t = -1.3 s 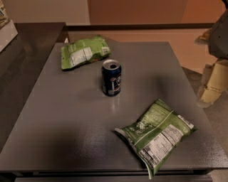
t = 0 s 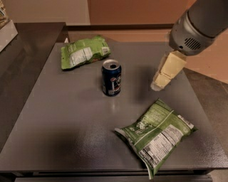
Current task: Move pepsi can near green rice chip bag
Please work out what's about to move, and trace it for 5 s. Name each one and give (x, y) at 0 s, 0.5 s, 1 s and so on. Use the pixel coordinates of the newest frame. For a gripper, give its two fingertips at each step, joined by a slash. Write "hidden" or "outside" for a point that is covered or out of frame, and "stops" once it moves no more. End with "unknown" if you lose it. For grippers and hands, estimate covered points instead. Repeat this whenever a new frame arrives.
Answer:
blue pepsi can: (112, 77) (112, 77) (112, 77) (112, 77) (112, 77) (112, 76) (112, 70) (111, 60) (109, 55) (107, 54) (106, 54)
robot gripper: (155, 88)/(167, 38) (134, 85)/(148, 43) (117, 84)/(131, 48) (109, 86)/(123, 53) (106, 87)/(116, 55) (107, 78)/(113, 63) (107, 71)/(113, 59) (105, 61)/(112, 49) (103, 55)/(110, 44) (101, 53)/(109, 43) (100, 53)/(108, 43)

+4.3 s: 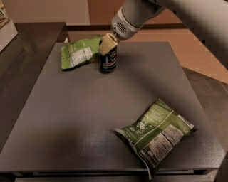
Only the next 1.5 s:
robot gripper: (102, 53)/(109, 43) (101, 53)/(108, 43) (100, 54)/(108, 44) (95, 59)/(108, 40)

